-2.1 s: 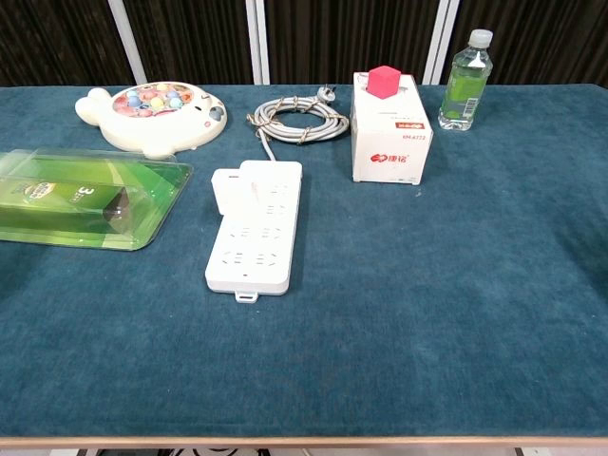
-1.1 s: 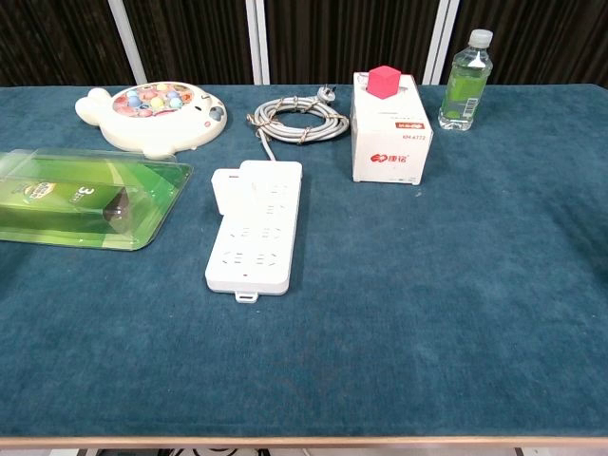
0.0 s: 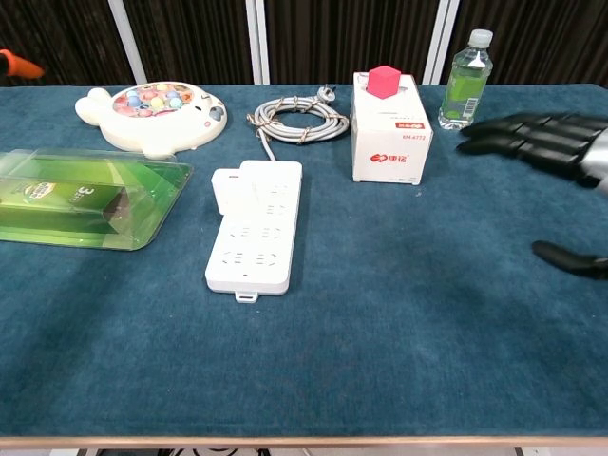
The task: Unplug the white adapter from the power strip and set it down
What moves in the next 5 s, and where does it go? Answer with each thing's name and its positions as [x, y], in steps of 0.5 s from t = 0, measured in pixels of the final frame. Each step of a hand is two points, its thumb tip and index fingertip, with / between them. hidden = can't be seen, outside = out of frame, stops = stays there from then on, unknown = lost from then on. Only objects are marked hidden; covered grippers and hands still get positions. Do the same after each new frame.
left robot hand: [0, 185]/[43, 73] [99, 163]/[148, 46] [140, 175]/[195, 66] [173, 189]/[228, 86] [197, 198]/[252, 98] [204, 206]/[261, 108] [219, 214]/[273, 128] [237, 218]/[279, 157] [245, 213]/[265, 176] [228, 216]/[245, 181] [234, 219]/[249, 184]
right robot hand: [533, 247]/[457, 148] [438, 285]/[343, 251] [356, 295]/[271, 266] [303, 298]/[224, 267] [272, 288]/[203, 261] [273, 297]/[213, 278] [273, 302]/[222, 288] [274, 305]/[223, 290] [277, 307]/[224, 292] stops

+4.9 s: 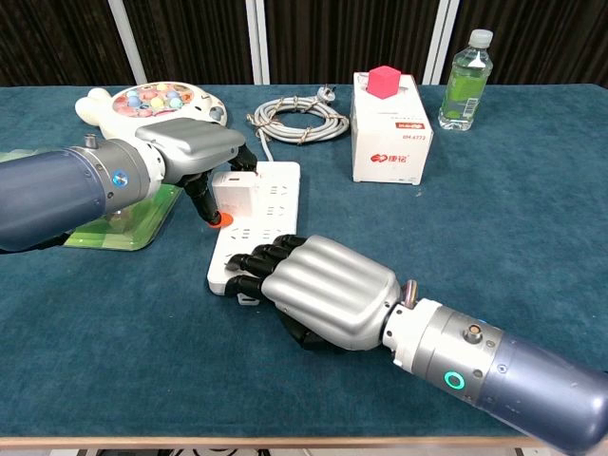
white adapter: [235, 195] [249, 195] [251, 195] [247, 195] [249, 194] [244, 192] [244, 190] [252, 187] stops
left robot hand: [232, 219]/[247, 184] [251, 215]/[263, 184] [253, 215]/[264, 184] [246, 213]/[257, 182] [248, 211]/[259, 181] [241, 207]/[253, 178] [240, 204]/[252, 174] [246, 197]/[259, 169] [247, 196]/[260, 170] stops
right robot hand: [280, 309]/[227, 294] [281, 310]/[227, 294] [280, 311]/[227, 297] [277, 313]/[226, 299] [278, 315]/[227, 300] [276, 317]/[226, 302] [273, 320]/[222, 304] [272, 321]/[221, 305] [268, 324]/[218, 308] [264, 329]/[212, 313] [262, 332]/[210, 314]

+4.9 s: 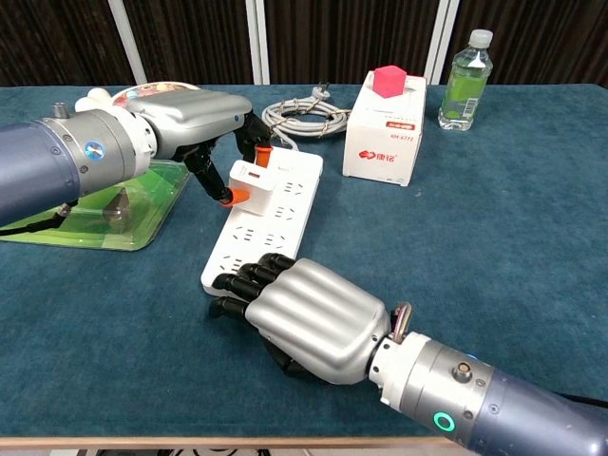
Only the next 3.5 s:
white adapter: [253, 188] [258, 181] [253, 144] [213, 132] [152, 174] [212, 196] stops
left robot hand: [249, 195]/[262, 168] [256, 189]/[267, 162] [252, 151]/[259, 122] [212, 139]/[219, 109] [135, 176]/[156, 124] [87, 180]/[111, 87] [3, 194]/[25, 76] outside
right robot hand: [262, 332]/[210, 314] [260, 332]/[209, 314] [260, 325]/[209, 309] [278, 224]/[223, 197] [370, 166]/[316, 121] [458, 187]/[419, 90] [569, 196]/[546, 76] outside

